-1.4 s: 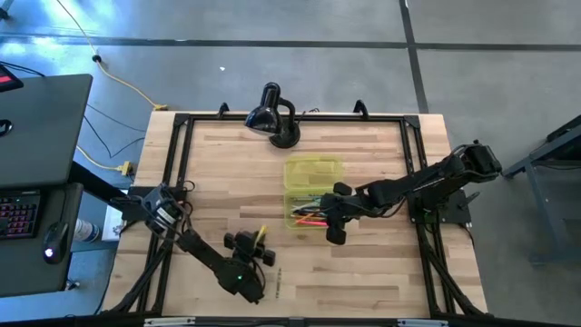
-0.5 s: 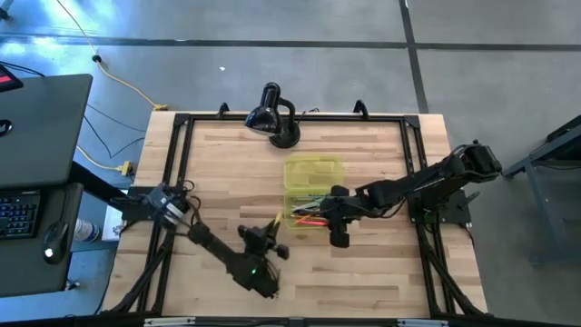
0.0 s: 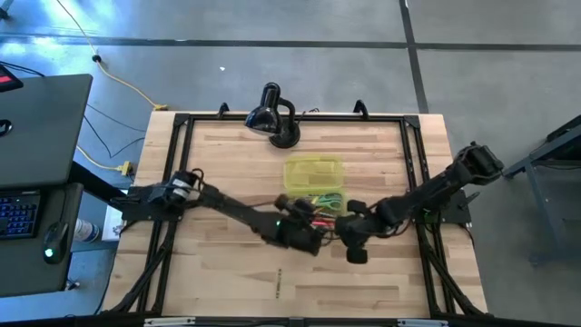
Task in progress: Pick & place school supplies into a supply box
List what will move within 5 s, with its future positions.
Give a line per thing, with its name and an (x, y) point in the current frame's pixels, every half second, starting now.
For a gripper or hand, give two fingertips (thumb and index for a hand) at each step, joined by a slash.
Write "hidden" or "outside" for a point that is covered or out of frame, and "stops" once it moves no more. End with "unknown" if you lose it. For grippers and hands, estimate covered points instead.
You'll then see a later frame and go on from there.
yellow marker: (308, 210) hidden hidden hidden (319, 214) stops
robot's left gripper: (311, 204)/(313, 205) (327, 201)/(329, 203) (325, 203)/(330, 208) (318, 204)/(323, 210) (289, 258)/(292, 261) (279, 283)/(280, 284) (277, 279)/(284, 284) (258, 280)/(266, 284) (241, 284)/(251, 287) stops
robot's right gripper: (342, 239)/(342, 232) (358, 256)/(358, 248) (364, 264)/(364, 256) (362, 264)/(363, 256) (359, 259)/(359, 251) (356, 258)/(356, 250) (349, 258)/(349, 250) (334, 286)/(329, 278) (316, 302)/(310, 296) (291, 299)/(284, 294) (282, 302)/(275, 299)

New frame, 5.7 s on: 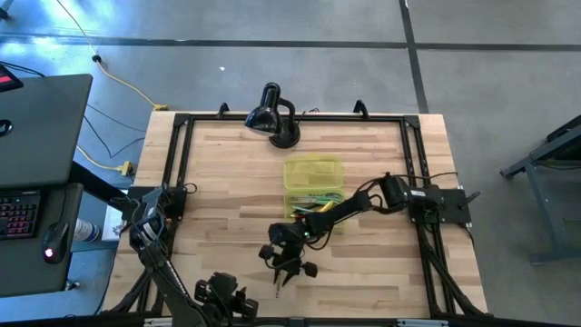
clear pen: (279, 282) (277, 281) (278, 280) (272, 274) (279, 255) (294, 229) (309, 202) stops
robot's left gripper: (237, 285)/(246, 288) (237, 285)/(246, 288) (237, 285)/(246, 288) (237, 285)/(246, 288) (238, 284)/(246, 288) (240, 288)/(249, 291) (245, 284)/(254, 288) (259, 268)/(267, 272) (284, 257)/(293, 261) (279, 204)/(285, 208) (281, 188)/(284, 190)
robot's right gripper: (282, 286)/(276, 284) (283, 285)/(277, 283) (283, 281)/(279, 280) (274, 281)/(273, 281) (279, 260)/(279, 260) (305, 223)/(304, 222) (314, 202)/(314, 201) (315, 201)/(315, 199) (315, 199)/(315, 193) (321, 178)/(322, 174) (334, 173)/(334, 173)

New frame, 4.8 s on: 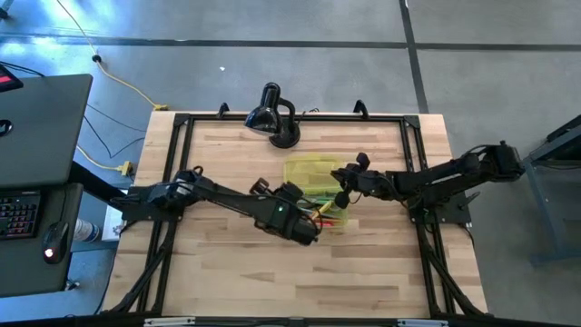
yellow marker: (317, 215) (317, 215) (317, 215) (317, 215) (317, 215) (317, 215) (316, 212) (315, 212) (314, 220) (312, 226) (310, 232)
clear pen: (308, 199) (308, 199) (308, 199) (308, 199) (308, 199) (308, 199) (307, 196) (306, 197) (306, 204) (306, 209) (307, 214)
translucent green supply box with hinged lid: (315, 193) (315, 193) (315, 193) (315, 193) (315, 193) (315, 193) (314, 190) (313, 189) (312, 194) (312, 201) (312, 207)
robot's left gripper: (282, 193)/(282, 193) (272, 188)/(272, 188) (243, 190)/(243, 190) (272, 179)/(272, 179) (274, 175)/(275, 175) (277, 171)/(278, 171) (283, 168)/(284, 168) (284, 165)/(285, 165) (283, 170)/(284, 170) (283, 174)/(283, 174) (283, 179)/(283, 180)
robot's right gripper: (330, 174)/(330, 173) (336, 171)/(336, 171) (349, 170)/(349, 170) (350, 168)/(350, 168) (351, 167)/(351, 167) (349, 168)/(349, 168) (339, 168)/(339, 168) (339, 164)/(339, 164) (339, 169)/(339, 169) (339, 178)/(339, 178) (345, 184)/(345, 184)

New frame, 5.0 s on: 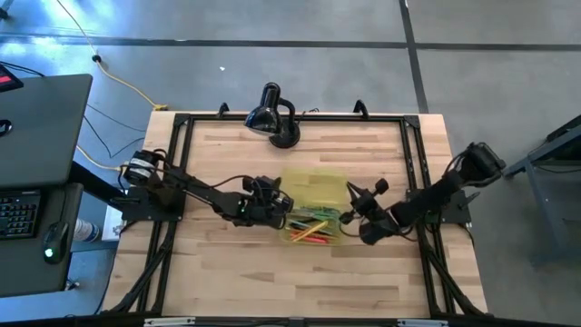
yellow marker: (310, 232) (310, 236) (314, 240) (318, 243) stops
clear pen: (307, 214) (308, 218) (310, 222) (313, 226) stops
translucent green supply box with hinged lid: (312, 207) (313, 217) (317, 220) (321, 223) (324, 225) (324, 226) (323, 229) (323, 232) (322, 234) (322, 237) (321, 240)
robot's left gripper: (283, 179)/(283, 180) (283, 188)/(283, 188) (286, 197)/(286, 197) (287, 200)/(287, 200) (290, 200)/(290, 200) (290, 199)/(290, 199) (290, 199)/(290, 199) (290, 202)/(290, 202) (306, 200)/(307, 201) (313, 228)/(314, 229) (309, 247)/(309, 247)
robot's right gripper: (345, 184)/(345, 184) (349, 195)/(349, 195) (351, 211)/(351, 211) (357, 210)/(357, 210) (355, 184)/(355, 184) (345, 174)/(345, 174) (338, 193)/(338, 193) (338, 201)/(338, 201) (340, 214)/(340, 214) (344, 232)/(344, 232) (341, 245)/(341, 245)

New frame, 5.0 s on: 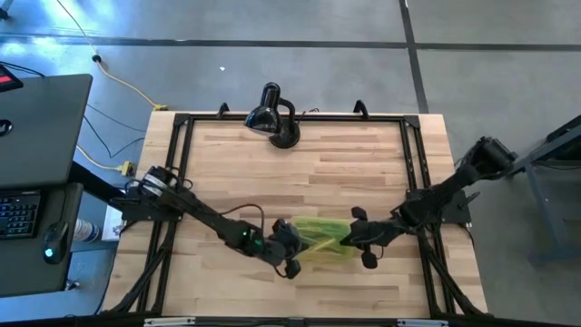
robot's left gripper: (309, 247)/(309, 247) (307, 249)/(307, 250) (312, 245)/(312, 247) (287, 215)/(287, 218) (258, 191)/(260, 195) (249, 191)/(249, 195) (250, 174)/(250, 178) (243, 165)/(244, 168) (228, 162)/(228, 166) (230, 165)/(230, 169) (234, 183)/(234, 187)
robot's right gripper: (341, 245)/(341, 245) (339, 246)/(339, 246) (339, 245)/(339, 245) (360, 225)/(360, 225) (383, 206)/(383, 206) (383, 203)/(383, 203) (378, 207)/(378, 207) (368, 177)/(368, 177) stops

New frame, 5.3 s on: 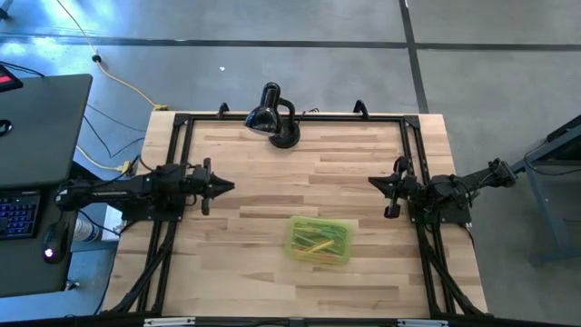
gloved human hand: outside outside outside outside (17, 262)/(30, 248) (36, 246)/(50, 231) (38, 243)/(52, 229) (40, 246)/(54, 231) stops

